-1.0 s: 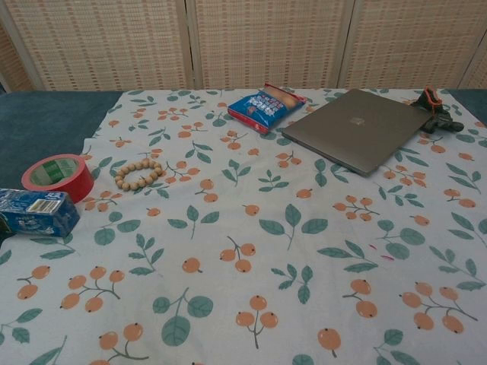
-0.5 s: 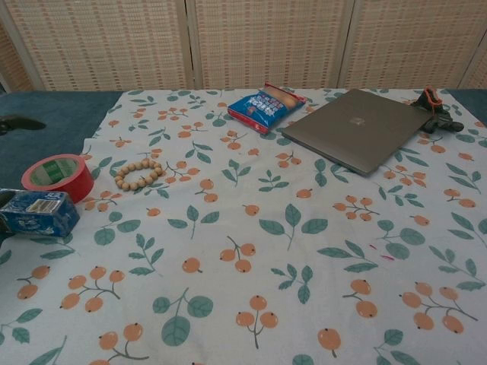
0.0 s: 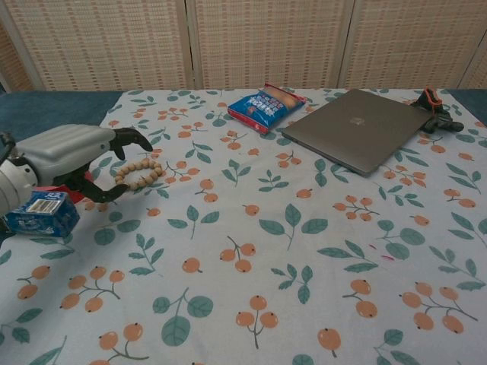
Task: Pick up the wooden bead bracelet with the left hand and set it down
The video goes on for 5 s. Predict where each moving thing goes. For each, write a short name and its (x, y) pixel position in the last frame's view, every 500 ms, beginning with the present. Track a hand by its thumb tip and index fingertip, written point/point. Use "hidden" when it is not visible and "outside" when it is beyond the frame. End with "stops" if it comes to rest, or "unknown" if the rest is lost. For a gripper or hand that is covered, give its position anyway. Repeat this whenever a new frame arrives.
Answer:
wooden bead bracelet: (139, 175) (139, 175) (138, 175) (134, 176) (123, 180) (114, 157) (103, 151) (142, 130) (133, 126) (141, 128) (136, 129)
left robot hand: (127, 186)/(151, 150) (138, 190)/(156, 163) (125, 196)/(136, 182) (125, 196)/(132, 183) (127, 190)/(130, 180) (124, 152)/(123, 144) (114, 143)/(110, 138) (143, 119)/(140, 116) (135, 114)/(133, 112) (136, 113)/(146, 114) (134, 113)/(139, 114)

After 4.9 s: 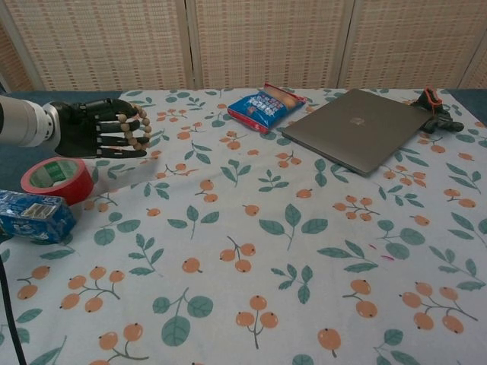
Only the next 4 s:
wooden bead bracelet: (135, 127) (140, 135) (145, 141) (152, 141) (156, 141) (157, 144) (149, 141) (160, 178) (163, 187)
left robot hand: (133, 114)/(139, 112) (138, 107)/(141, 122) (139, 115)/(146, 128) (147, 122)/(156, 129) (149, 127)/(164, 128) (150, 133)/(168, 133) (140, 141)/(153, 135) (137, 187)/(139, 180) (113, 168)/(129, 136)

